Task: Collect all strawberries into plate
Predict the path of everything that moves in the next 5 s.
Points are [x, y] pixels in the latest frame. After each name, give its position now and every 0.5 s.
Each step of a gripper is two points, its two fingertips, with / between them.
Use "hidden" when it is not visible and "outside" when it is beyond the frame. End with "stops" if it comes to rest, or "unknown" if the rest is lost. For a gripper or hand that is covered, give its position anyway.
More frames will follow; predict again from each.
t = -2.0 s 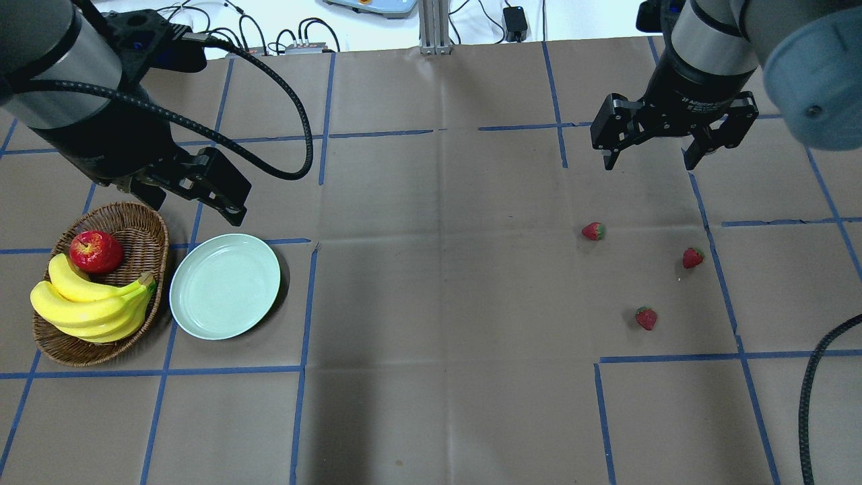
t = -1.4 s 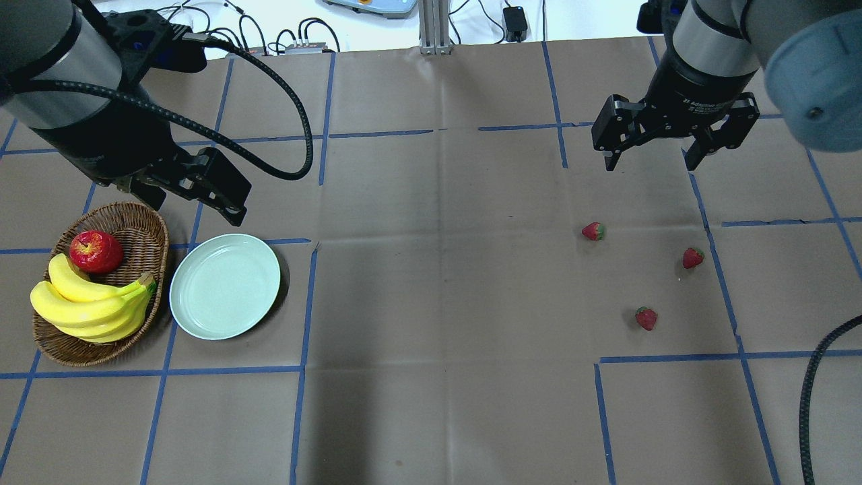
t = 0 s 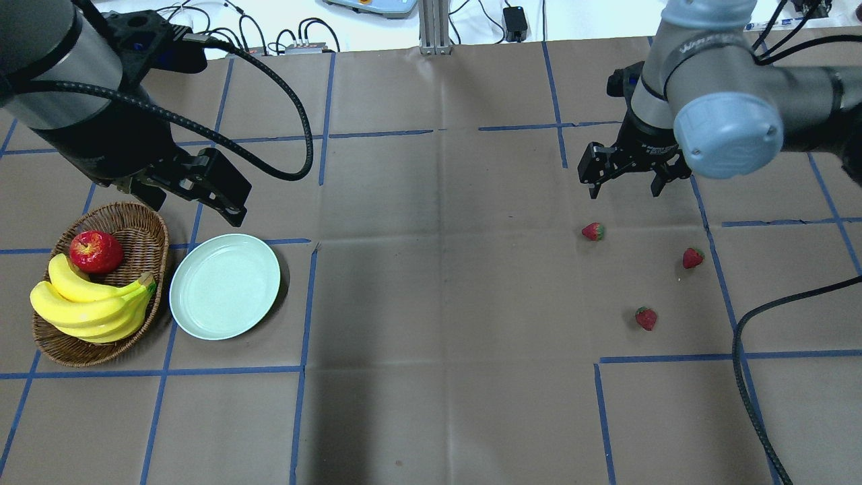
red strawberry: [594, 232] [594, 232] [594, 232] [594, 229] [593, 208] [509, 209] [442, 222] [433, 230] stops
robot's left gripper: [166, 207]/[240, 219] [165, 209]/[239, 222] [166, 209]/[240, 222] [165, 210]/[239, 223] [166, 215]/[240, 228] [167, 217]/[241, 230] [167, 218]/[241, 231] [167, 218]/[241, 231] [166, 218]/[240, 231] [169, 219]/[242, 231] [216, 213]/[279, 221]
robot's right gripper: [595, 193]/[653, 191] [577, 229]/[626, 228] [573, 238]/[618, 237] [585, 235]/[605, 235] [580, 214]/[599, 214] [497, 214]/[516, 216] [434, 228]/[452, 231] [422, 228]/[451, 233] [467, 198]/[518, 204] [576, 219]/[632, 216] [635, 283]/[688, 277]

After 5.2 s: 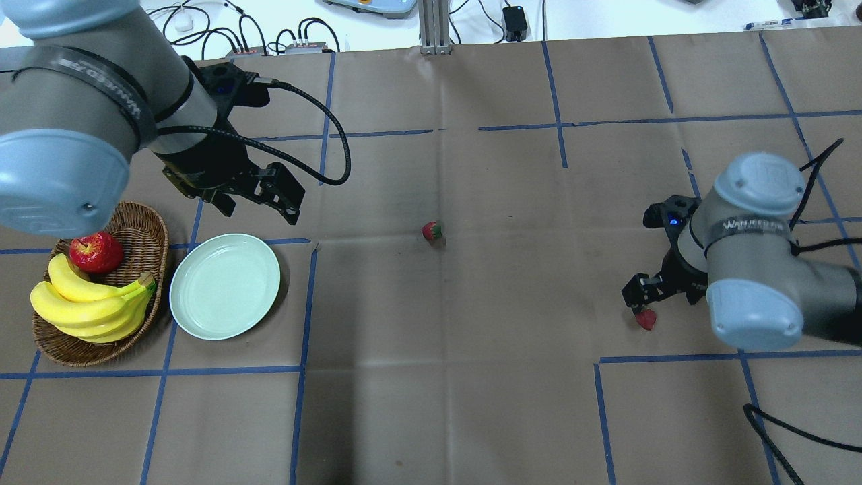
red strawberry: [432, 232] [432, 232] [432, 232] [432, 232] [432, 232] [432, 232] [432, 232] [416, 217] [335, 225] [233, 268] [219, 297]
red strawberry: [646, 318] hidden hidden hidden hidden [665, 223] [647, 200] [640, 192] [590, 194] [491, 206] [437, 219]
robot's left gripper: [236, 213]/[295, 220] [313, 210]/[364, 212] [367, 206]/[414, 212] [401, 221]/[445, 225] [411, 229]/[451, 232] [417, 227]/[452, 229] [418, 233]/[452, 234] [423, 227]/[441, 228] [335, 211]/[354, 214] [216, 271]/[235, 278] [203, 301]/[224, 308]
robot's right gripper: [635, 307]/[687, 300] [625, 332]/[673, 326] [631, 326]/[663, 323] [643, 303]/[660, 302] [653, 267]/[671, 266] [659, 227]/[678, 226] [634, 204]/[652, 202] [631, 198]/[649, 197] [599, 194]/[616, 194] [479, 212]/[496, 214] [421, 229]/[437, 230]

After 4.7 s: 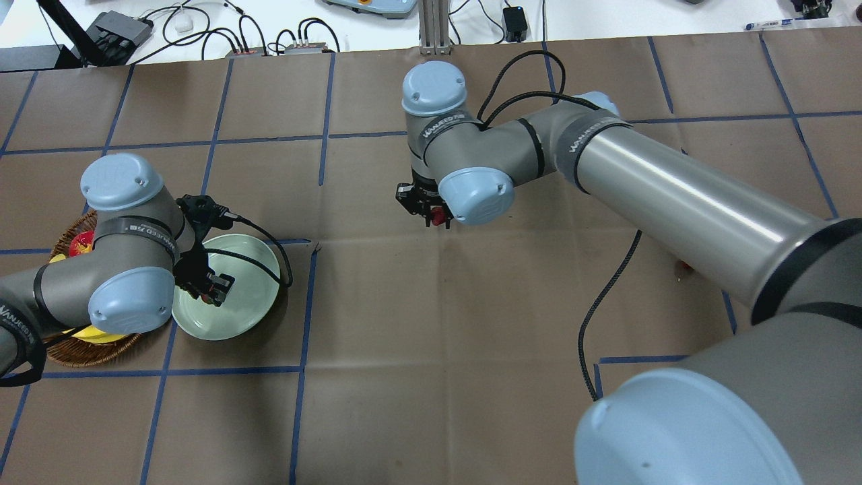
red strawberry: [209, 295] [228, 300] [247, 304] stops
red strawberry: [438, 216] [435, 223] [433, 230] [432, 232] [432, 232] [432, 232] [432, 232] [432, 232] [431, 232] [409, 228] [301, 247]
red strawberry: [692, 257] [692, 257] [692, 257] [692, 257] [692, 257] [692, 257] [692, 257] [693, 255] [699, 232] [686, 206] [585, 202]
robot's left gripper: [203, 294]/[222, 300] [195, 297]/[232, 308] [206, 285]/[251, 294] [234, 262]/[282, 265] [305, 244]/[356, 244] [384, 234]/[432, 233] [408, 234]/[450, 234] [411, 231]/[452, 231] [416, 232]/[448, 232] [405, 226]/[422, 227] [296, 242]/[312, 247]
robot's right gripper: [435, 222]/[451, 223] [426, 229]/[442, 231] [420, 211]/[462, 216] [495, 179]/[549, 180] [615, 197]/[669, 195] [673, 236]/[724, 234] [673, 254]/[723, 253] [680, 254]/[709, 253] [689, 241]/[706, 240] [680, 200]/[697, 199] [578, 197]/[596, 197]

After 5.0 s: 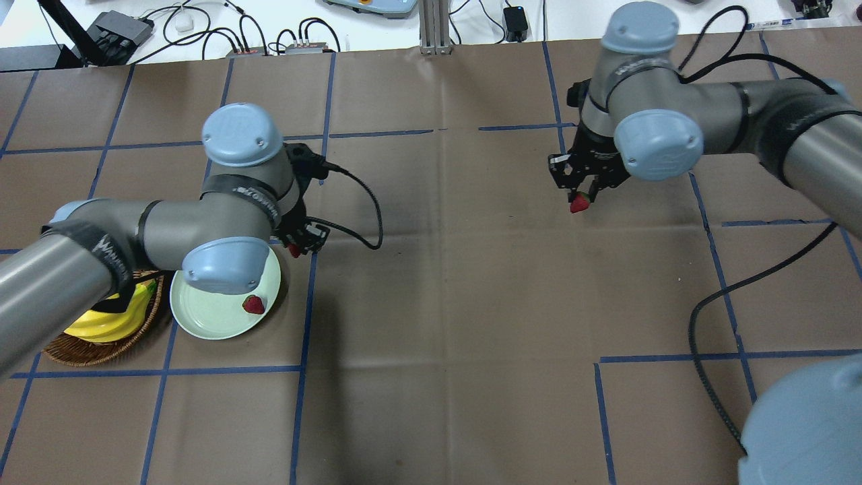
red strawberry: [295, 248] [209, 299] [214, 320] [230, 310] [232, 305] stops
red strawberry: [579, 202] [472, 221] [439, 233] [430, 238] [430, 238] [430, 238] [429, 238] [428, 238] [382, 237] [325, 236] [242, 268]
robot's left gripper: [288, 246]/[305, 251] [203, 299]/[219, 304] [190, 300]/[228, 310] [231, 280]/[276, 285] [292, 258]/[340, 260] [374, 229]/[422, 235] [412, 228]/[457, 238] [416, 233]/[456, 242] [422, 233]/[437, 237] [340, 225]/[355, 232] [238, 266]/[253, 274]
robot's right gripper: [571, 198]/[588, 198] [461, 217]/[477, 219] [429, 231]/[445, 233] [420, 220]/[454, 226] [483, 175]/[536, 184] [575, 158]/[641, 163] [588, 192]/[658, 194] [602, 192]/[674, 192] [609, 186]/[683, 186] stops

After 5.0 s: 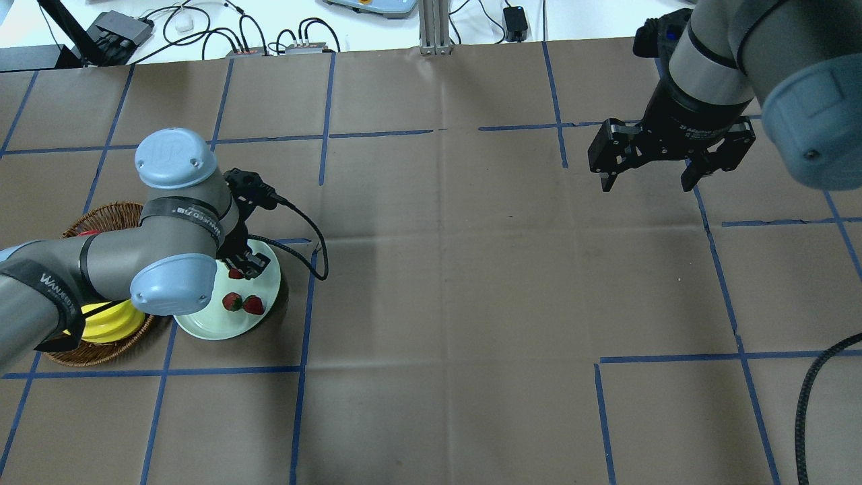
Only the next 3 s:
red strawberry: [237, 271] hidden [197, 298] [195, 303] stops
robot's left gripper: [235, 268]/[250, 276] [199, 282]/[227, 295] [198, 273]/[241, 290] [236, 248]/[285, 256] [210, 201]/[274, 206] [174, 188]/[247, 195] [169, 200]/[244, 207]

